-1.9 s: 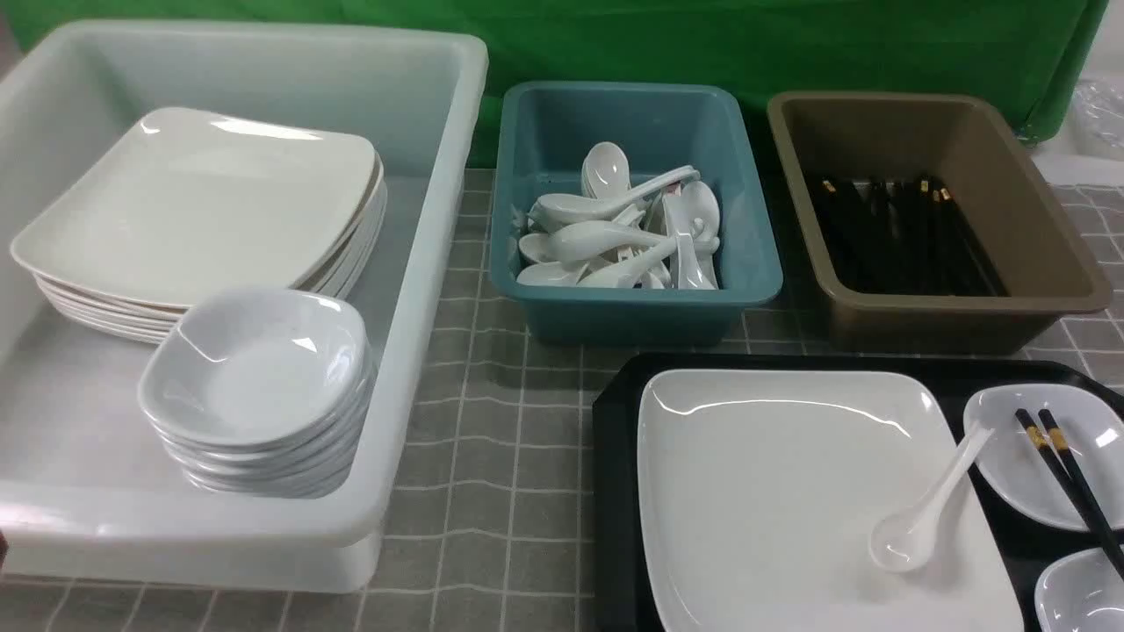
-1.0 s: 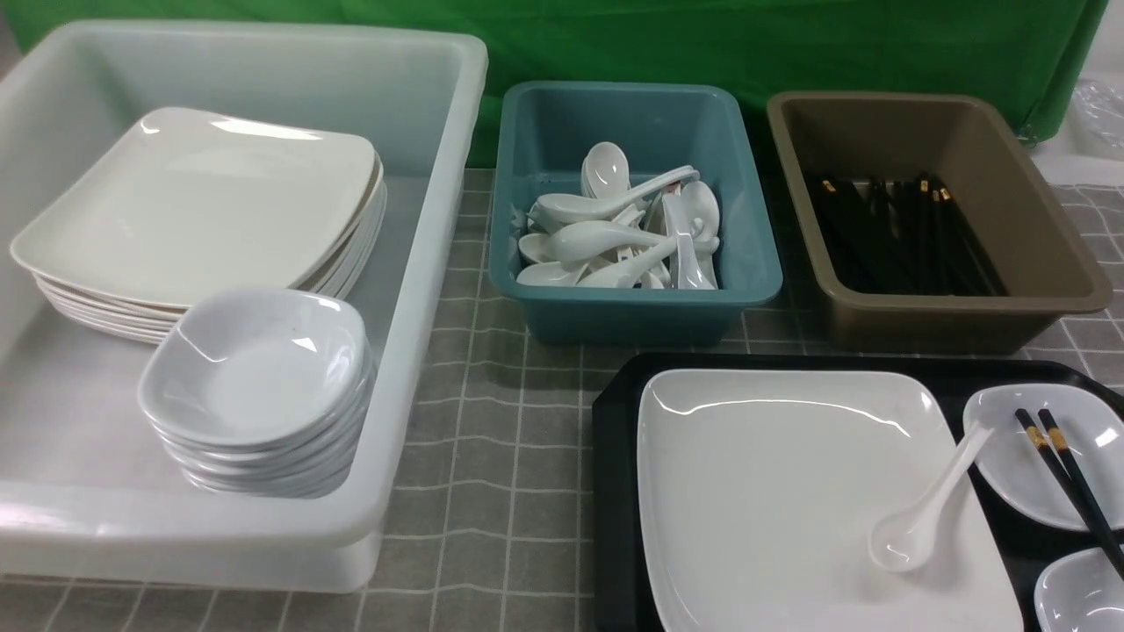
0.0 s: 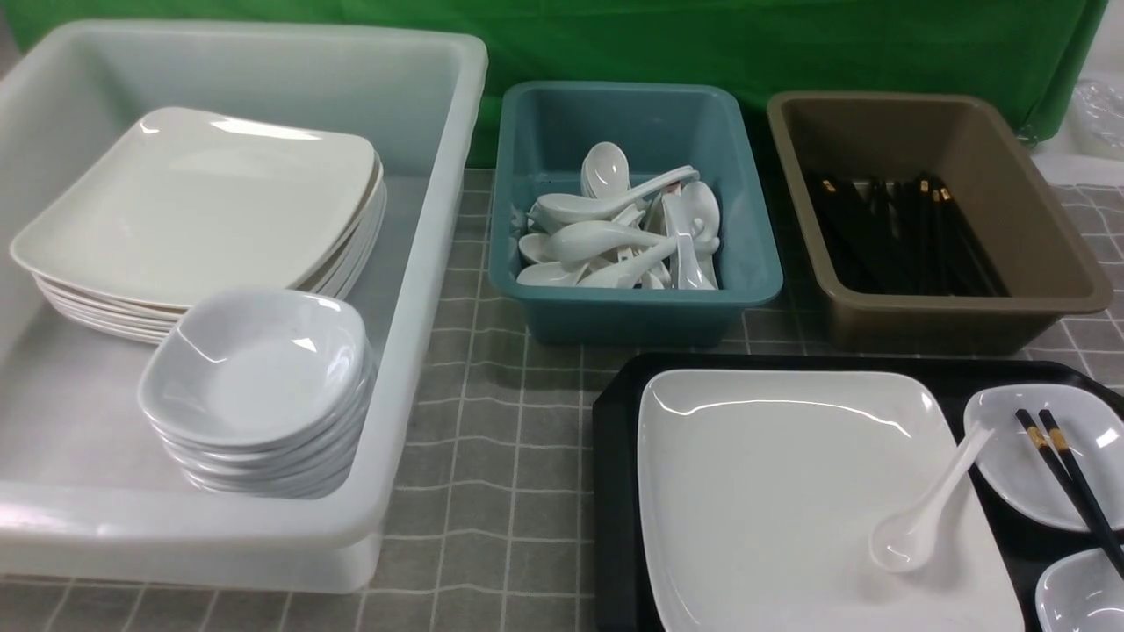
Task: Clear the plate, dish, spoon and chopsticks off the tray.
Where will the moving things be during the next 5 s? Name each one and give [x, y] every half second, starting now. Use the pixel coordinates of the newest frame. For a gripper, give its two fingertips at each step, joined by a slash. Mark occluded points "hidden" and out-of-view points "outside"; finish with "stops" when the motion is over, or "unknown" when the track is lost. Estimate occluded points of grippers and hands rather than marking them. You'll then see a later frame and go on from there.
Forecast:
black chopsticks with gold bands: [1080, 492] [1080, 492] [1080, 492] [1080, 492] [1080, 492] [1105, 499] [1105, 214] [973, 200] [890, 230] hidden [890, 230]
robot's left gripper: outside outside [221, 365]/[224, 364] [409, 515]/[412, 516] [441, 557]/[444, 559] [438, 547]/[441, 549] [499, 366]/[502, 368] [503, 349]/[506, 350] [634, 337]/[637, 339] [906, 416]/[920, 428] [928, 462]/[986, 521]
robot's right gripper: outside outside outside [1085, 401]/[1106, 400] [1012, 431]/[1071, 432] [1048, 417]/[1068, 418] outside [1011, 23]/[1045, 36] outside outside outside

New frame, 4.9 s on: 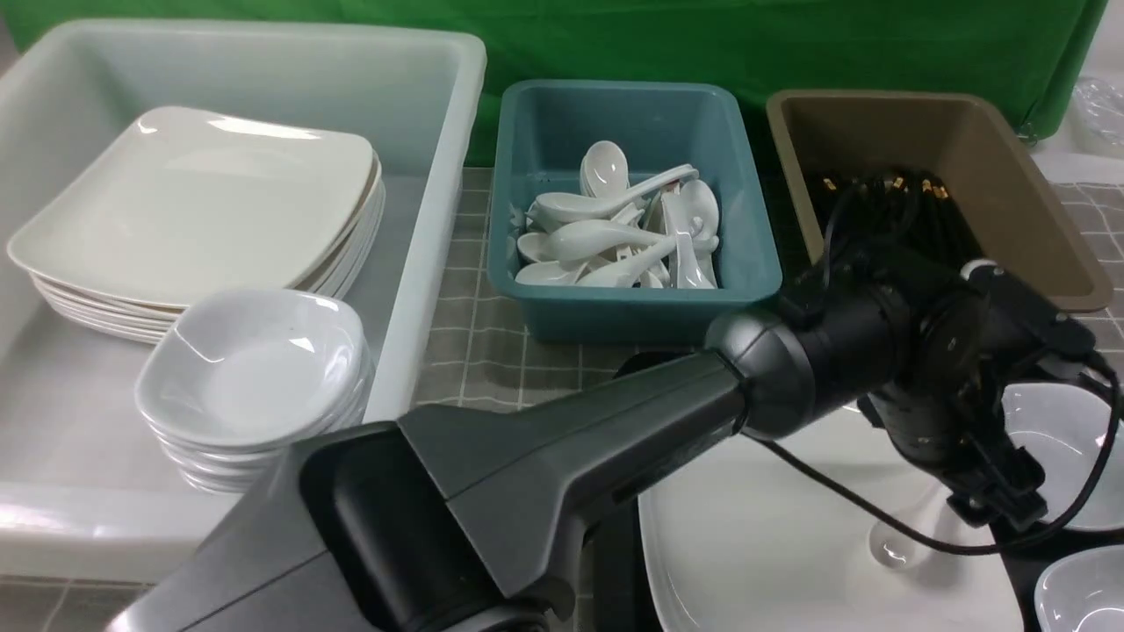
white soup spoon: [924, 509] [876, 500] [757, 343] [678, 237] hidden [687, 242] [687, 242] [687, 242] [687, 242] [687, 242] hidden
small white dish: [1092, 600] [1092, 600] [1092, 600] [1092, 600] [1092, 600] [1092, 600] [1092, 600] [1090, 499] [919, 349] [321, 228] [234, 348]
robot's left gripper: [939, 447]/[999, 507] [899, 487]/[913, 501] [811, 58]/[829, 66] [657, 121]/[716, 140] [679, 369]/[680, 369] [683, 361]/[684, 361] [586, 418]/[587, 419] [592, 476]/[592, 476] [336, 220]/[336, 221] [7, 233]/[8, 233] [3, 299]/[4, 299]
robot's right gripper: outside outside outside outside outside [1102, 572]/outside [996, 630]/[1076, 613] [1043, 581]/[1060, 577] [932, 216]/[939, 215] [261, 152]/[271, 147] [153, 257]/[207, 218]

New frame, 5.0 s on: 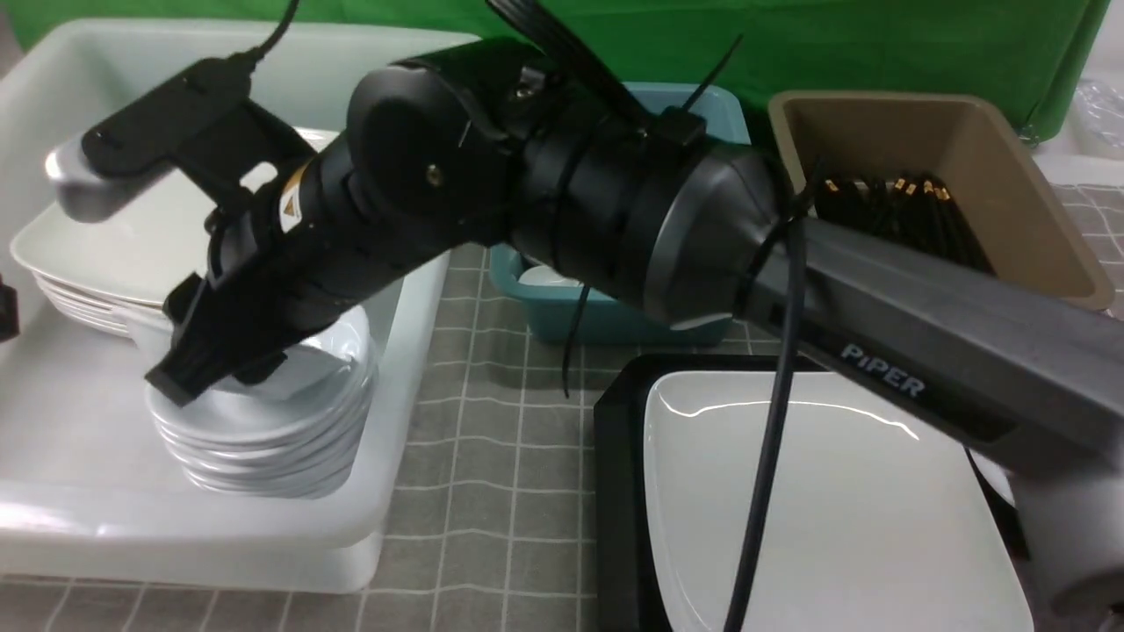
small white dish: [234, 348] [253, 356] stops
small white dish: [1052, 456] [1052, 456] [1052, 456] [1052, 456] [1055, 459] [904, 331] [714, 169] [377, 207] [250, 316] [246, 351] [250, 351]
robot's left gripper: [3, 299]/[4, 299] [43, 293]/[44, 293] [364, 430]/[364, 430] [482, 532]/[482, 532] [480, 532]/[481, 532] [506, 463]/[507, 463] [409, 184]/[410, 184] outside outside outside [93, 232]/[94, 232]
robot's right gripper: [153, 257]/[207, 218] [479, 120]/[520, 82] [987, 350]/[1019, 339] [978, 476]/[1043, 445] [956, 484]/[1006, 458] [986, 437]/[995, 432] [747, 141]/[757, 136] [227, 175]/[239, 167] [192, 295]/[244, 253] [460, 156]/[494, 123] [978, 338]/[992, 338]

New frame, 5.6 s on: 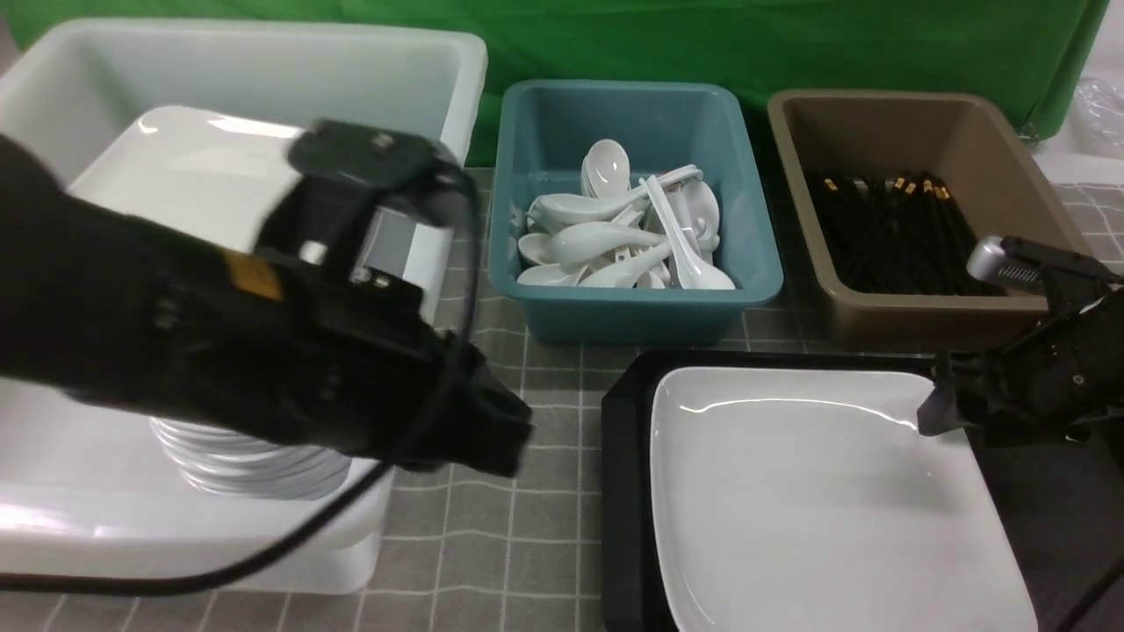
large white square plate: [832, 506] [837, 490] [879, 381] [677, 133] [290, 30] [197, 92] [197, 142] [215, 203] [200, 200] stops
robot's left gripper: [521, 416]/[521, 416] [549, 435]/[550, 435] [437, 395]/[438, 396] [173, 182]/[174, 182] [82, 181]/[83, 181] [6, 142]/[7, 142] outside outside [34, 164]/[35, 164] [246, 198]/[247, 199] [344, 217]/[345, 217]
robot's right gripper: [929, 373]/[989, 387] [943, 379]/[958, 380] [1081, 199]/[1089, 199] outside outside outside outside outside outside outside outside

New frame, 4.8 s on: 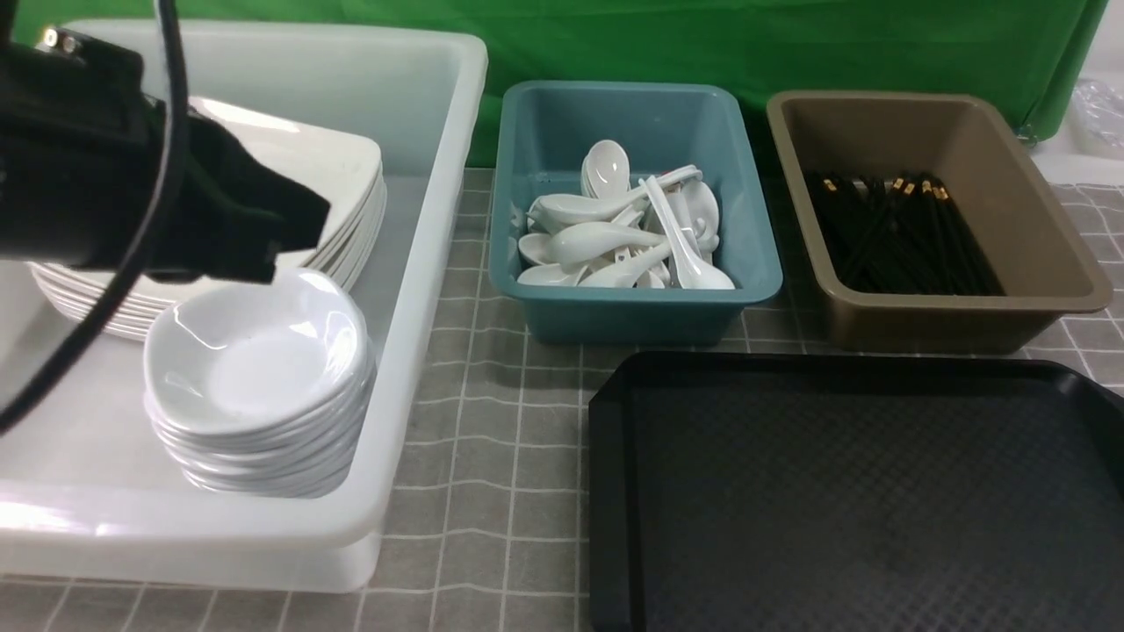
robot's left gripper: [320, 211]/[321, 211] [329, 238]/[329, 238] [129, 350]/[129, 351] [93, 388]/[94, 388] outside [35, 550]/[36, 550] stops

